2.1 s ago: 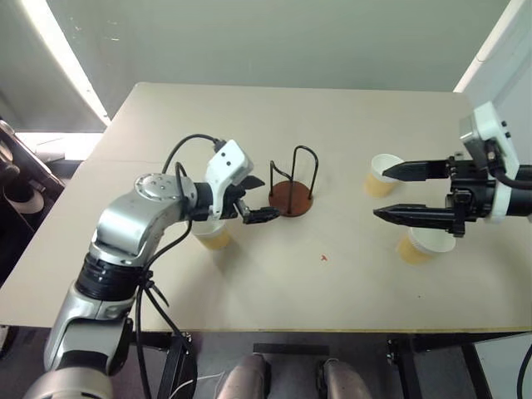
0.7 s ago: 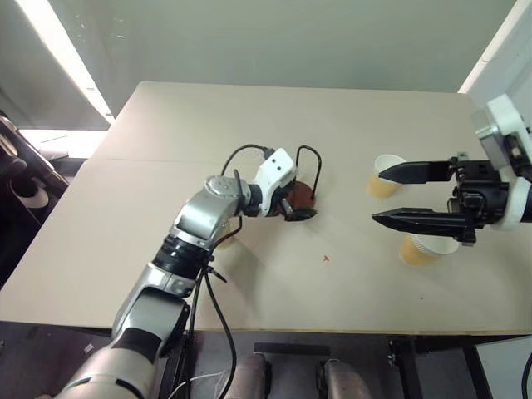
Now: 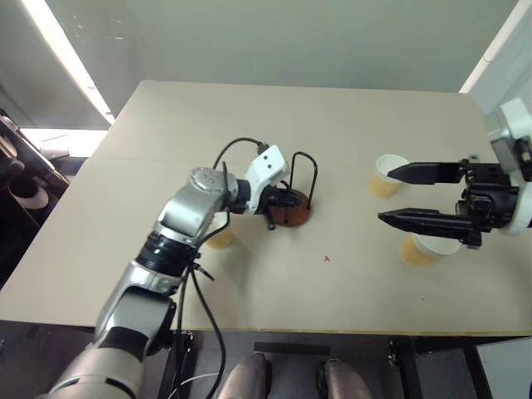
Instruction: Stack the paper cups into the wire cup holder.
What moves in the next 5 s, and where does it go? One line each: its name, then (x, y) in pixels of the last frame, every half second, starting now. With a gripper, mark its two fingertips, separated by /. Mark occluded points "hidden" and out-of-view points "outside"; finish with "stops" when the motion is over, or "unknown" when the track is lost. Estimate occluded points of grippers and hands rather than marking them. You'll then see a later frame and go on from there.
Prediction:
wire cup holder with wooden base: (293, 195) (313, 224) (323, 238) stops
yellow paper cup: (386, 175) (386, 175) (386, 175) (386, 175) (386, 175) (386, 175) (386, 175) (386, 175) (375, 160) (350, 169) (338, 193)
left gripper: (302, 200)/(299, 195) (321, 233)/(320, 228) (328, 251)/(328, 245) (319, 268)/(323, 245) (306, 260)/(309, 224) (292, 233)/(290, 196) (286, 224)/(282, 185) (286, 225)/(283, 187) (283, 228)/(280, 189) (279, 222)/(276, 183) (280, 217)/(277, 178)
right gripper: (377, 216)/(387, 175) (393, 238)/(404, 195) (400, 252)/(411, 208) (394, 250)/(406, 207) (388, 232)/(399, 191) (382, 203)/(393, 166) (381, 196)/(388, 162) (383, 191)/(386, 174) (373, 177)/(380, 168) (351, 189)/(360, 177) (340, 212)/(348, 198)

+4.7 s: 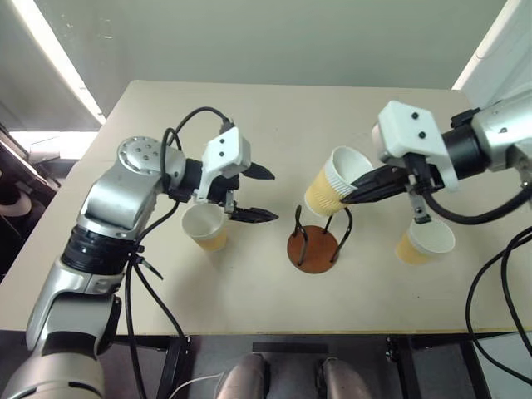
yellow paper cup: (338, 181) (338, 200) (318, 229) stops
yellow paper cup: (205, 228) (205, 228) (205, 228) (205, 228) (205, 228) (205, 228) (216, 208) (255, 177) (298, 173) (325, 184) (322, 196)
left gripper: (278, 217)/(275, 178) (282, 218)/(278, 179) (282, 219)/(278, 180) (238, 241)/(241, 199) (209, 259)/(215, 214) (207, 263)/(212, 224) (223, 232)/(225, 215) (260, 195)/(259, 188) (297, 190)/(296, 181) (321, 203)/(320, 192) (317, 214)/(317, 204)
right gripper: (340, 201)/(348, 188) (340, 219)/(347, 204) (327, 229)/(322, 183) (350, 185)/(347, 143) (363, 178)/(359, 137) (365, 189)/(361, 147) (378, 210)/(371, 165) (390, 226)/(379, 179) (394, 230)/(384, 183) (397, 231)/(390, 184) (399, 232)/(393, 185)

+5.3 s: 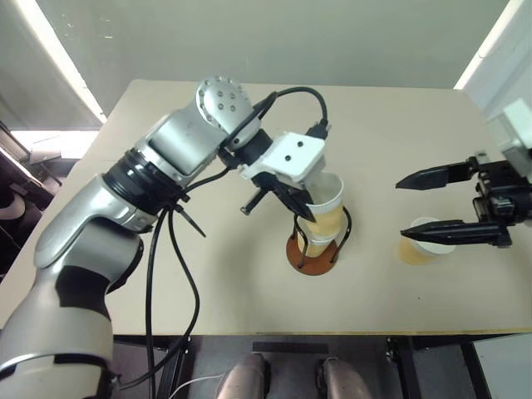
yellow paper cup: (321, 204) (319, 206) (320, 210) (321, 227) stops
yellow paper cup: (426, 240) (426, 240) (426, 240) (426, 240) (427, 239) (427, 235) (426, 226) (395, 196) (347, 180) (332, 194) (331, 210)
left gripper: (316, 222)/(317, 211) (313, 223)/(315, 212) (311, 225)/(320, 209) (299, 227)/(331, 191) (299, 191)/(313, 145) (286, 190)/(292, 145) (272, 190)/(271, 147) (259, 194)/(258, 154) stops
right gripper: (400, 233)/(395, 186) (403, 234)/(400, 187) (408, 235)/(406, 189) (425, 236)/(429, 194) (422, 250)/(431, 215) (423, 248)/(432, 227) (423, 242)/(431, 232) (395, 217)/(404, 205) (353, 204)/(360, 191) (341, 215)/(346, 203) (344, 227)/(342, 209)

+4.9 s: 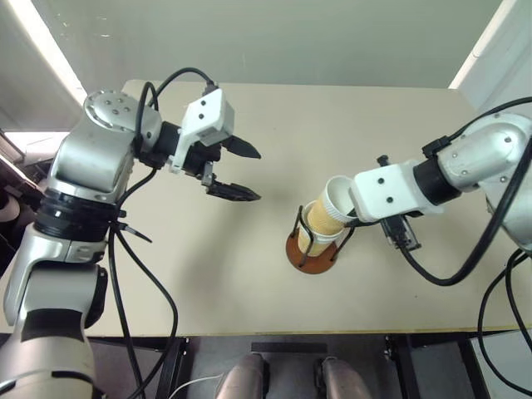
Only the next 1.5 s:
yellow paper cup: (334, 205) (321, 225) stops
left gripper: (261, 198)/(261, 157) (259, 196)/(258, 156) (257, 182)/(247, 146) (257, 150)/(232, 126)
right gripper: (344, 225)/(347, 214) (343, 221)/(333, 184) (357, 168)/(376, 136) (398, 160)/(428, 146)

